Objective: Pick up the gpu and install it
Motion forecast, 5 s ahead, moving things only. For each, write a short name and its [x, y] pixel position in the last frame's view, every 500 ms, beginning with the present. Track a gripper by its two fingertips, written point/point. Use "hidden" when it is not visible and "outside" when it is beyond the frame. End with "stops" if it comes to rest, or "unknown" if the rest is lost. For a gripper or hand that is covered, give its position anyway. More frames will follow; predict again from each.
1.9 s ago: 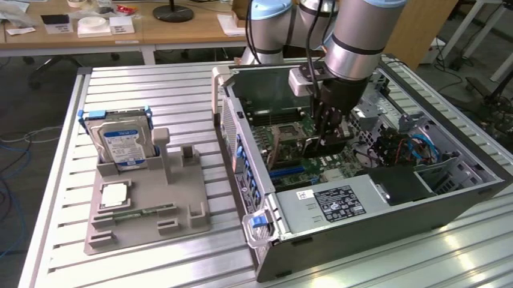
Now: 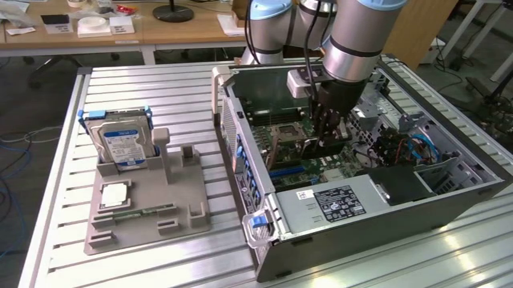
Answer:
black graphics card: [310, 148] [310, 148] [309, 148] [308, 149] [307, 149] [305, 150] [303, 151] [301, 152] [299, 153] stops
gripper: [315, 143]/[318, 149] [315, 143]/[318, 150] [314, 143]/[317, 150] [312, 144]/[315, 150] [310, 144]/[313, 151] [310, 145]/[313, 151] [308, 146]/[311, 152] [307, 147]/[309, 153] [304, 148]/[307, 155] stops

